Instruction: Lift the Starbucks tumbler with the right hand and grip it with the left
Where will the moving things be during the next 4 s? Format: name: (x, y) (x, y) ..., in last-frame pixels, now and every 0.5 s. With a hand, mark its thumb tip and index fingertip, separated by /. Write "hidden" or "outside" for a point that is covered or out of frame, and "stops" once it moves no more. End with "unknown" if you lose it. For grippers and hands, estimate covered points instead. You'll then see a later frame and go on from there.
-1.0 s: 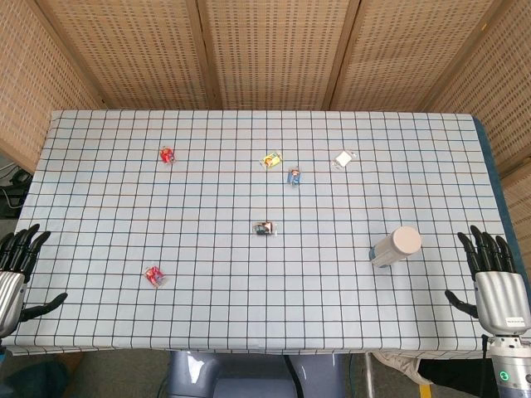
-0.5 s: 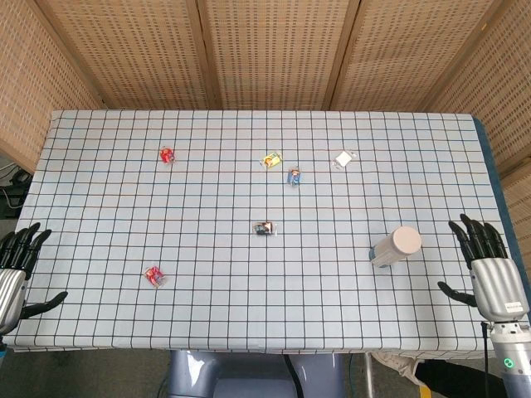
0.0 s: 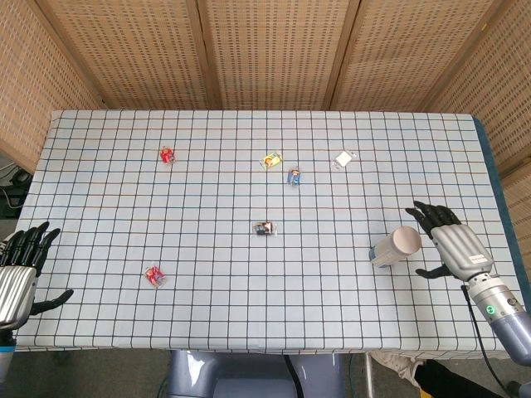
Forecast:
beige Starbucks tumbler: (395, 247) (395, 247) (387, 244) (353, 237) (293, 225) (256, 221) (248, 221) (253, 219) (256, 218)
left robot hand: (73, 291)/(60, 230) (74, 289)/(63, 227) (78, 286)/(67, 224) (114, 275)/(105, 212) (188, 256)/(188, 192) (240, 249)/(243, 185) (260, 246)/(259, 188) (263, 239)/(263, 195) (266, 239)/(265, 202)
right robot hand: (417, 271)/(406, 209) (403, 261)/(393, 219) (394, 255)/(385, 225) (360, 249)/(350, 217) (300, 238)/(287, 206) (264, 233)/(251, 199) (255, 234)/(242, 198) (262, 235)/(245, 186) (270, 237)/(246, 170)

